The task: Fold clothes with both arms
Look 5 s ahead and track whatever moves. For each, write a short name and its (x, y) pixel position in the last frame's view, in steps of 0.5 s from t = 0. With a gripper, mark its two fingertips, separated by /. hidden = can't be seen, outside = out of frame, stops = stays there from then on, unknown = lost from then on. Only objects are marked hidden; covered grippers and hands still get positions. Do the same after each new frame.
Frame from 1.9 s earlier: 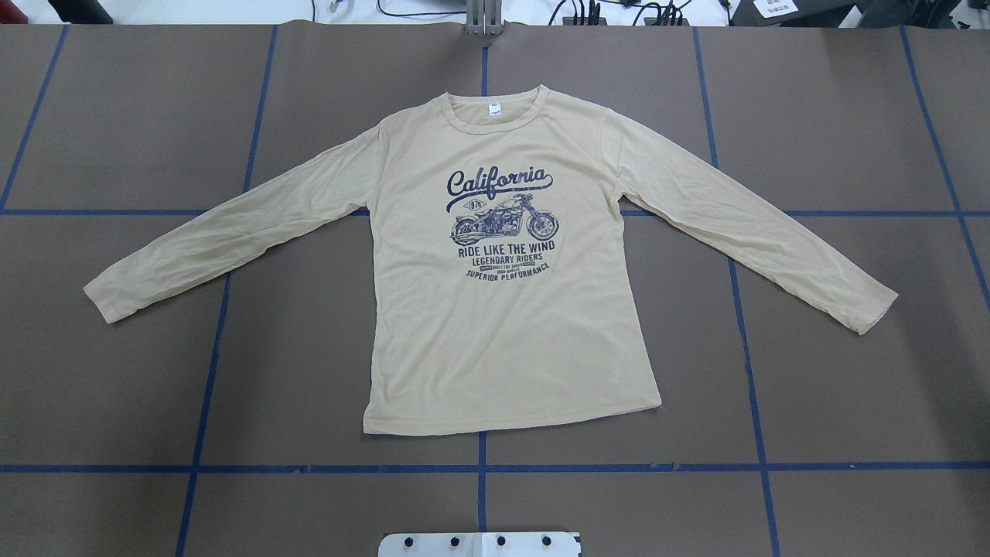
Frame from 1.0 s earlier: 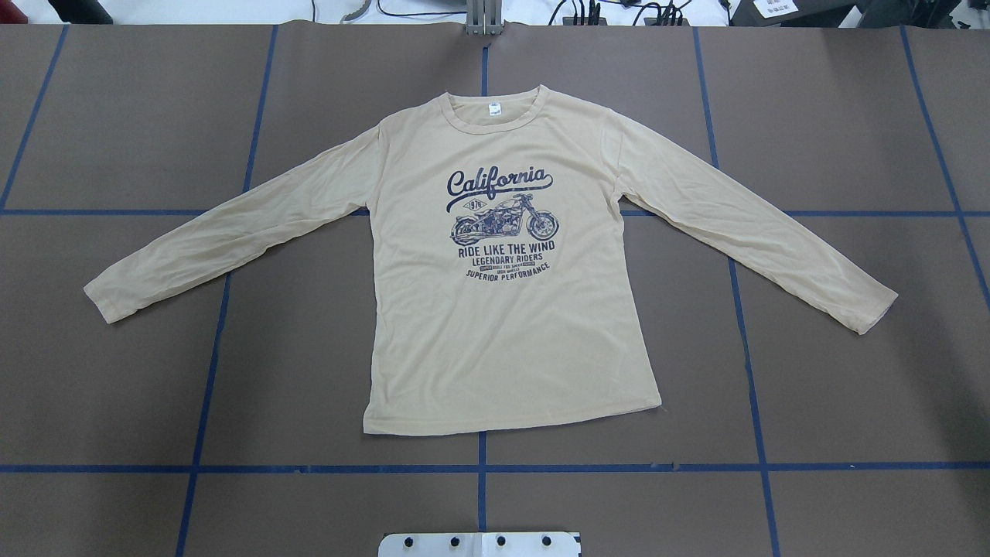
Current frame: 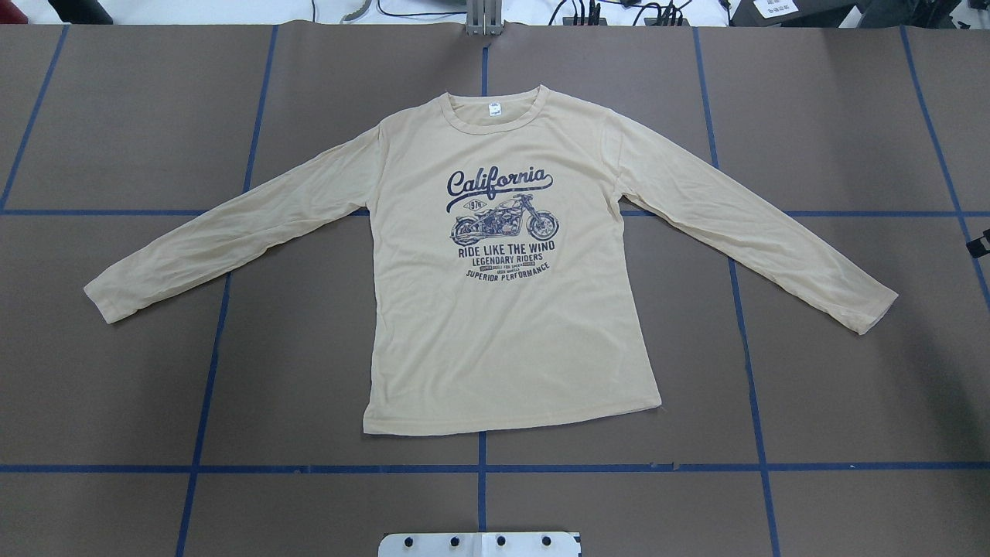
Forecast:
robot's right gripper: (976, 252)/outside (910, 272)/(952, 249) (870, 290)/(913, 267) (869, 301)/(911, 279) (868, 304)/(902, 286) (866, 305)/(897, 288) (867, 305)/(890, 293) (870, 300)/(871, 300) (861, 286)/(861, 286) (826, 228)/(827, 228) (782, 143)/(783, 143)

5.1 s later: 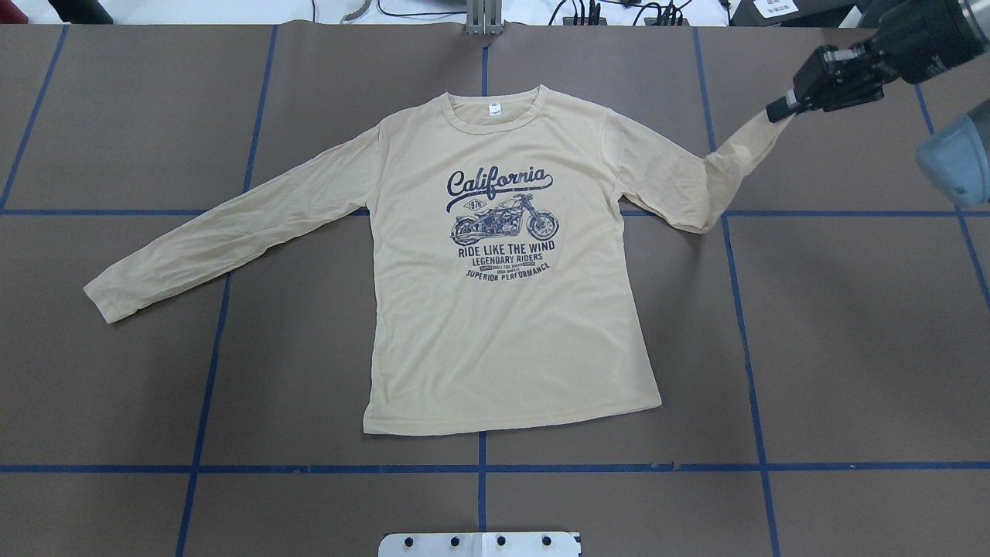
cream long-sleeve shirt: (487, 249) (470, 249) (462, 253) stops
robot's left gripper: outside outside outside outside outside outside outside outside outside outside/(7, 143) (43, 220)/(105, 211)
robot's right gripper: (770, 121)/(771, 121) (710, 3)/(711, 3) (571, 23)/(572, 24) (494, 55)/(495, 55) (450, 75)/(451, 75) (420, 115)/(421, 115) (407, 128)/(408, 128) (376, 121)/(421, 124) (384, 119)/(445, 127) (463, 129)/(525, 135) (603, 147)/(668, 141)

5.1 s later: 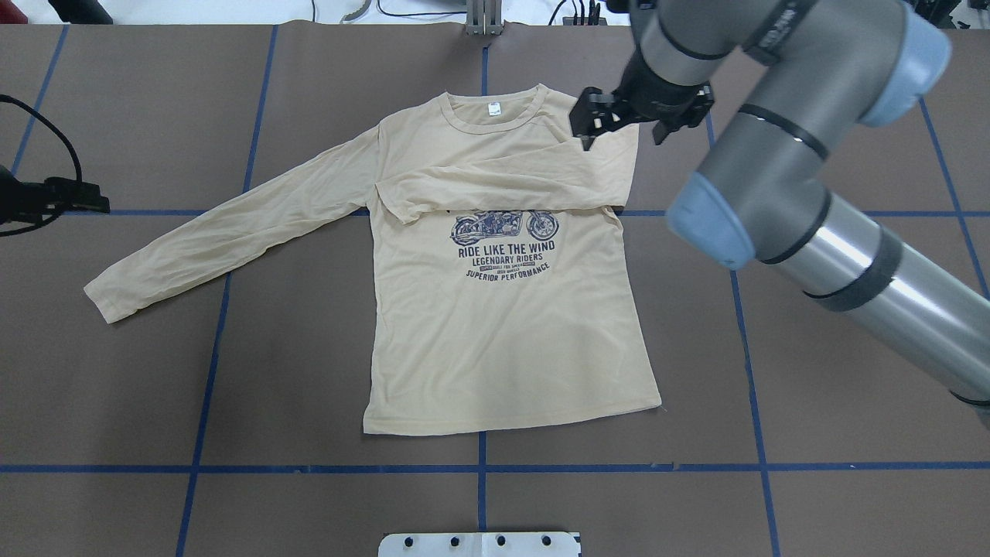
robot's left gripper: (48, 233)/(110, 224) (59, 272)/(115, 264) (60, 279)/(111, 273) (70, 287)/(120, 283) (76, 289)/(119, 286) (77, 291)/(120, 288) (80, 291)/(120, 288) (90, 294)/(122, 291) (111, 292)/(112, 292) (135, 296)/(136, 296) (145, 254)/(146, 253)
robot's right gripper: (634, 151)/(699, 144) (703, 167)/(767, 159) (708, 170)/(773, 163) (707, 171)/(771, 164) (707, 170)/(771, 164) (706, 171)/(770, 164) (707, 171)/(771, 164) (708, 171)/(772, 165) (709, 170)/(773, 164) (724, 180)/(788, 174) (761, 198)/(828, 192)

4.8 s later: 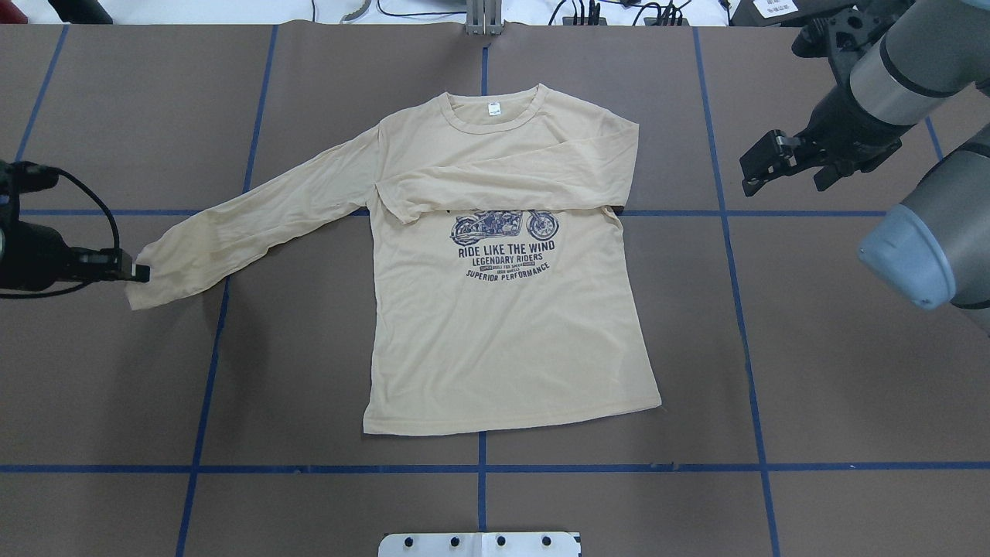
cream long-sleeve shirt: (463, 257) (467, 252) (475, 249) (485, 250) (497, 255) stops
robot's left gripper: (145, 280)/(146, 280) (157, 185)/(158, 185) (221, 100)/(222, 99) (285, 65)/(286, 65) (399, 102)/(400, 102) (473, 84)/(474, 84) (521, 132)/(522, 132) (559, 164)/(560, 164) (567, 166)/(579, 160) (558, 166)/(606, 142) (482, 196)/(536, 169)
robot's right gripper: (745, 191)/(811, 185) (796, 220)/(864, 210) (812, 229)/(880, 219) (810, 229)/(879, 219) (808, 230)/(876, 219) (806, 229)/(873, 219) (804, 229)/(871, 220) (799, 226)/(866, 217) (792, 223)/(859, 215) (788, 225)/(853, 217) (767, 222)/(832, 221)

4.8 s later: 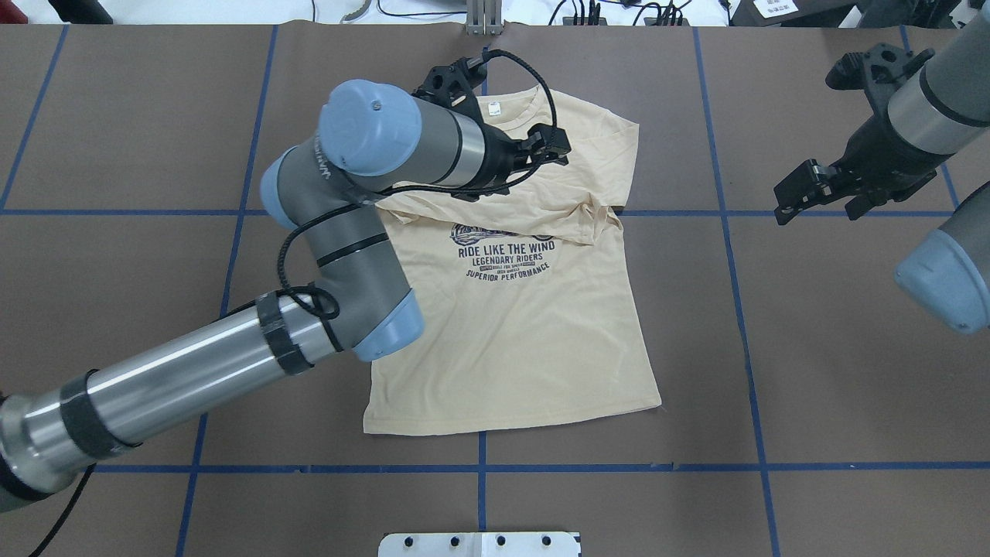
robot's left gripper: (513, 183)/(566, 157) (428, 218)/(485, 193) (386, 246)/(445, 224) (386, 247)/(445, 225) (383, 249)/(442, 227) stops
robot's right gripper: (780, 221)/(846, 216) (728, 255)/(788, 260) (674, 335)/(732, 339) (645, 386)/(703, 385) (618, 397)/(675, 395) (614, 393)/(669, 391) (617, 393)/(666, 392) (627, 394)/(662, 394) (629, 394)/(657, 394) (644, 394)/(644, 394) (643, 394)/(644, 394)

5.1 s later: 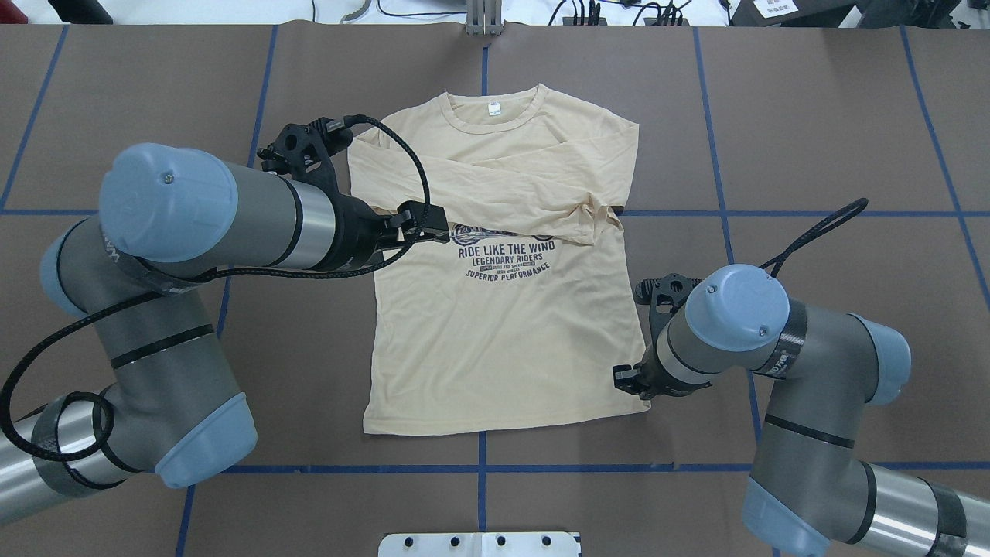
robot's left gripper: (385, 257)/(444, 236) (381, 312)/(438, 294) (360, 380)/(418, 362) (346, 413)/(404, 395) (346, 418)/(399, 402) (351, 423)/(395, 410) (360, 421)/(390, 413) (378, 418)/(380, 418) (378, 416)/(378, 416) (356, 424)/(386, 416) (352, 426)/(386, 417)
robot's right gripper: (642, 395)/(643, 395) (637, 396)/(637, 396) (636, 389)/(636, 389) (638, 380)/(638, 380) (640, 372)/(641, 372) (642, 369)/(642, 369) stops

